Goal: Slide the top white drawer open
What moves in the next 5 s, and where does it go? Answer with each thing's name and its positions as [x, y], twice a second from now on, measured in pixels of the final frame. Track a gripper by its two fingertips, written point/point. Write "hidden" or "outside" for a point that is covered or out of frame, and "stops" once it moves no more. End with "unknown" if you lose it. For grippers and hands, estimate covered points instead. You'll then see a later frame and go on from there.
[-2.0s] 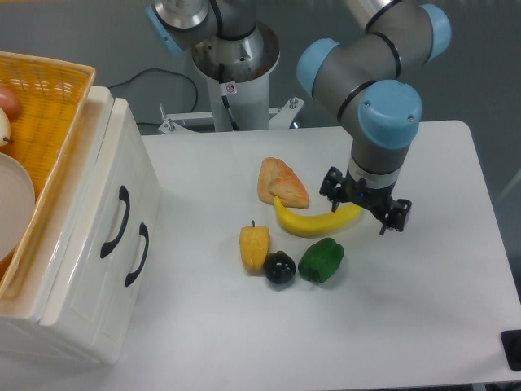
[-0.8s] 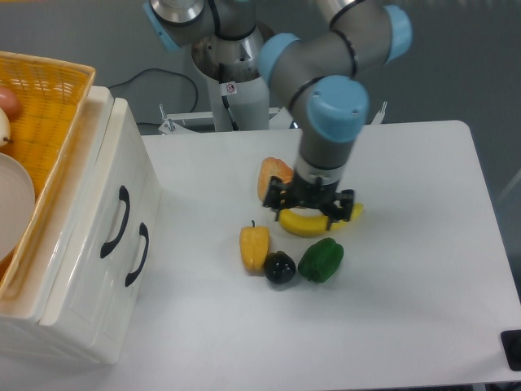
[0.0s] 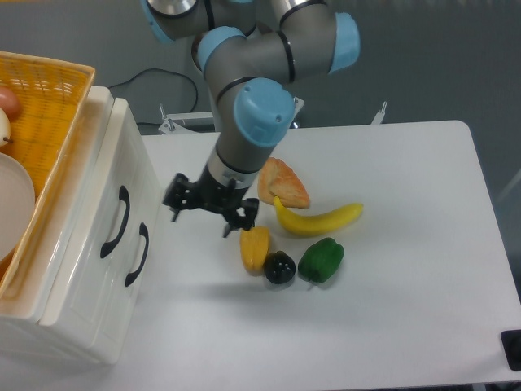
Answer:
gripper: [221, 233]/[174, 218] [196, 227]/[150, 211] [178, 227]/[134, 211] [167, 227]/[124, 211] [160, 228]/[119, 212] [158, 229]/[120, 215] [150, 228]/[117, 215] [139, 227]/[112, 216] [129, 224]/[116, 218] [126, 222]/[120, 219] [126, 231]/[121, 229]

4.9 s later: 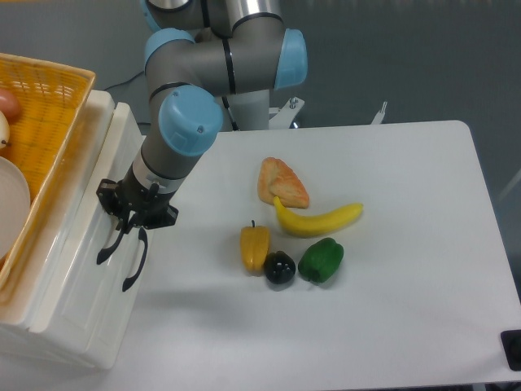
top white drawer: [36, 224] [35, 228] [34, 231] [38, 232] [53, 235] [69, 237] [88, 238] [107, 239] [117, 239] [124, 239] [125, 239]
gripper: [126, 228]/[121, 226] [126, 233]/[121, 231] [126, 238]/[121, 236] [126, 238]/[122, 237] [146, 242]/[142, 241] [162, 245]/[158, 244] [181, 248]/[177, 247] [204, 249]/[201, 248] [214, 249]/[210, 248] [223, 249]/[219, 248] [228, 252]/[213, 247]

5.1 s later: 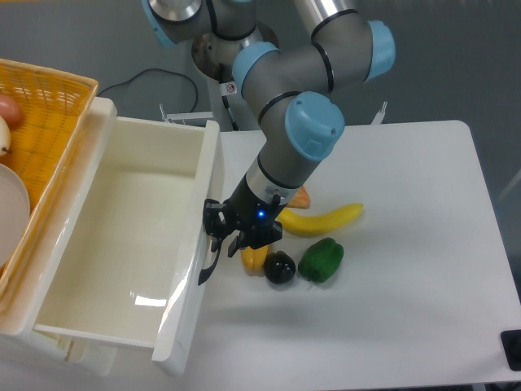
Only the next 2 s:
gripper: [230, 253]/[213, 247] [241, 255]/[218, 248] [246, 257]/[217, 248] [281, 257]/[242, 245] [359, 252]/[311, 239]

